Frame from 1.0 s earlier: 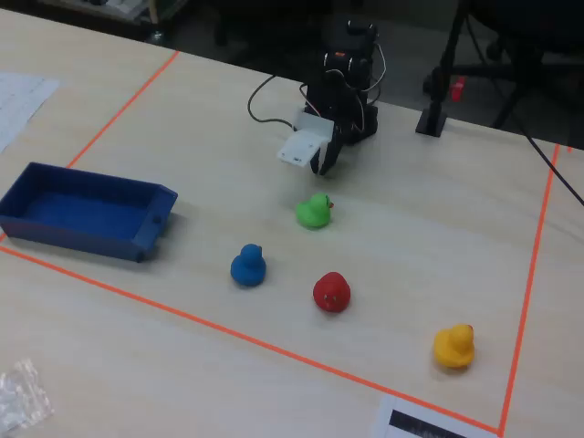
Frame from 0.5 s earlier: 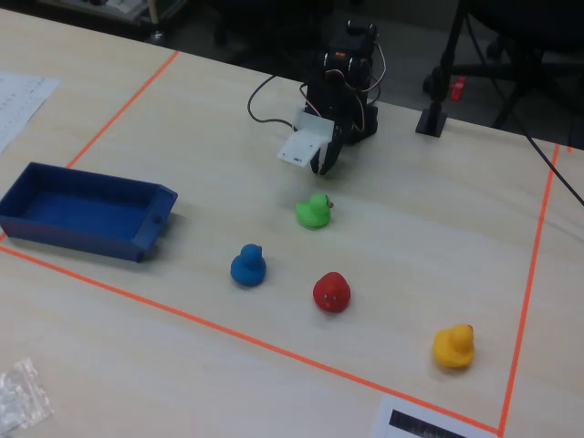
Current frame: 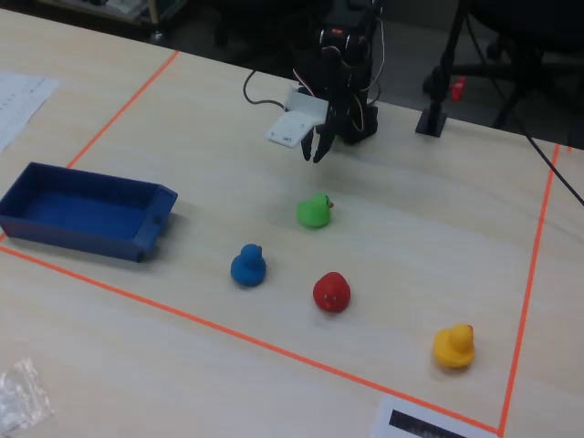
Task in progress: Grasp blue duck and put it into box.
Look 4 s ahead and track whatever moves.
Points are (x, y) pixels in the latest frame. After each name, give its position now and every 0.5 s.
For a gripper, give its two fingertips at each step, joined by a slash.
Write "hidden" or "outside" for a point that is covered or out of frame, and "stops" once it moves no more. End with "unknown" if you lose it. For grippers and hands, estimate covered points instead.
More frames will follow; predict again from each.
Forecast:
blue rubber duck: (248, 266) (248, 266) (248, 266) (237, 262) (181, 245) (125, 228) (91, 220) (90, 223) (89, 227)
black robot gripper: (307, 161)/(316, 163) (245, 185)/(289, 197) (232, 243)/(268, 261) (224, 253)/(259, 273) (169, 233)/(196, 255) (114, 213)/(133, 236) (119, 197)/(133, 218) (216, 188)/(227, 199) (312, 180)/(320, 181)

